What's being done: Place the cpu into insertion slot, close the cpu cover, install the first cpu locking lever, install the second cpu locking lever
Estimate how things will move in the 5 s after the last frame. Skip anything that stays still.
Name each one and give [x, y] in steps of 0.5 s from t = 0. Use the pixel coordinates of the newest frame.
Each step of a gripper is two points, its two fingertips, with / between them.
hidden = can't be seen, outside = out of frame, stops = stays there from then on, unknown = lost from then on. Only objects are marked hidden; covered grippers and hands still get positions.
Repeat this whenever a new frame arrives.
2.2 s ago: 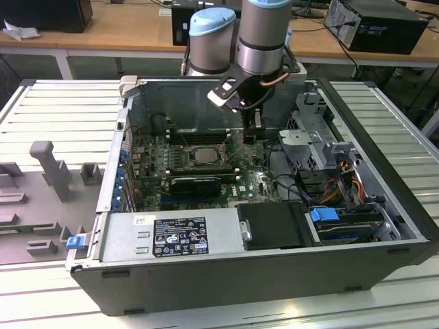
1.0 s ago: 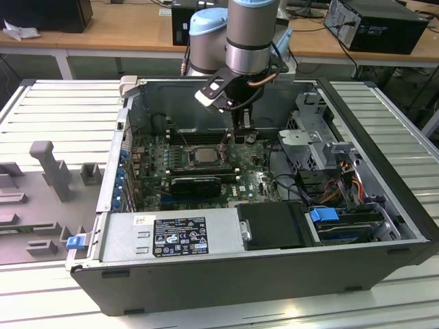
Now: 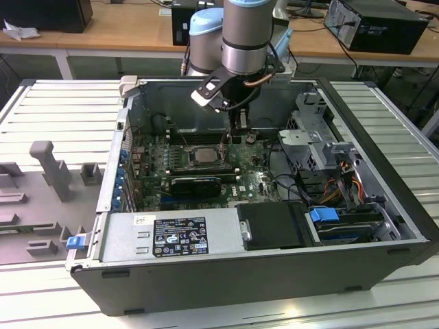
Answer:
metal CPU cover: [224, 145] [223, 145] [223, 145] [222, 145] [222, 145] [217, 148] [211, 153] [206, 156] stops
metal locking lever: [226, 151] [225, 151] [225, 151] [224, 151] [223, 151] [218, 154] [211, 159] [206, 162] stops
gripper: [236, 150]/[236, 150] [235, 150]/[235, 150] [234, 150]/[234, 150] [233, 150]/[233, 150] [232, 150]/[232, 150] [231, 150]/[231, 150] [228, 151]/[227, 151] [221, 154]/[221, 154] [211, 155]/[211, 155] [207, 155]/[207, 155] [205, 155]/[205, 154]

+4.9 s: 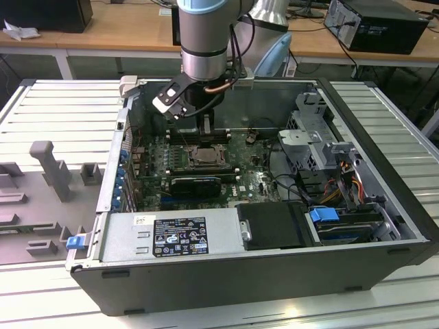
gripper: [205, 155]/[205, 155] [205, 152]/[205, 152] [205, 146]/[205, 146] [205, 141]/[205, 140] stops

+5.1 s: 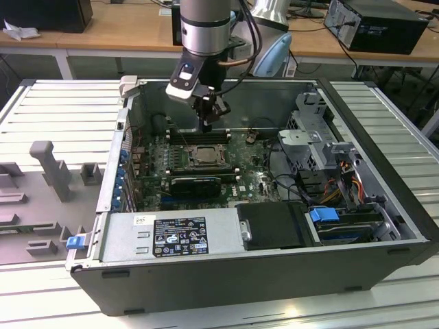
gripper: [205, 140]/[205, 140] [205, 140]/[205, 140] [205, 140]/[205, 140] [205, 140]/[205, 140] [205, 140]/[205, 140] [205, 140]/[204, 140] [204, 140]/[204, 140] [204, 140]/[204, 139] [204, 139]/[204, 139] [203, 140]/[203, 140] [191, 141]/[191, 141]

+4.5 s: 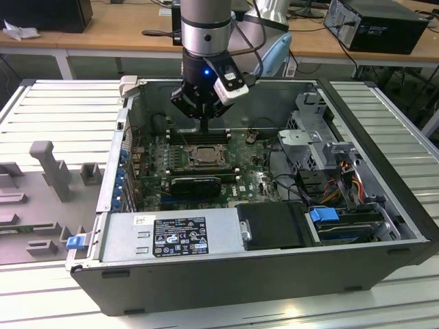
metal locking lever: [181, 134] [181, 134] [181, 134] [181, 134] [182, 134] [183, 134] [184, 134] [186, 134] [197, 137] [202, 139] [202, 139]
gripper: [203, 140]/[203, 140] [191, 141]/[191, 141] [178, 143]/[177, 143] [172, 144]/[172, 144] [171, 143]/[171, 143] [170, 140]/[170, 140] [170, 137]/[170, 137] [179, 137]/[179, 137] [187, 137]/[187, 137] [191, 137]/[190, 137] [197, 139]/[197, 139]

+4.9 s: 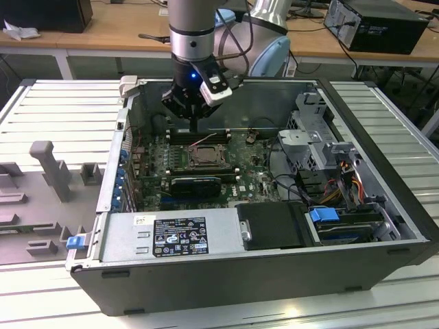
gripper: [194, 139]/[194, 139] [200, 138]/[200, 138] [204, 142]/[203, 142] [206, 143]/[206, 143] [208, 144]/[208, 144] [211, 146]/[211, 146] [211, 147]/[211, 147] stops

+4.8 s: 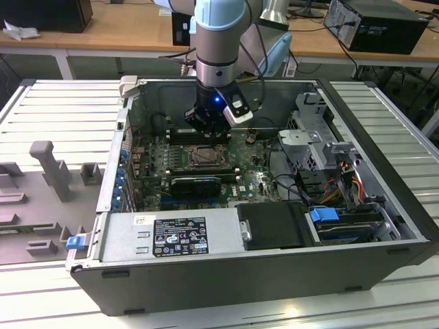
gripper: [212, 151]/[212, 151] [212, 150]/[212, 150] [212, 144]/[212, 144] [212, 145]/[212, 145] [213, 146]/[212, 146] [213, 147]/[213, 147] [213, 149]/[213, 149] [214, 151]/[213, 151] [214, 146]/[214, 146] [216, 158]/[215, 158] [216, 165]/[216, 165]

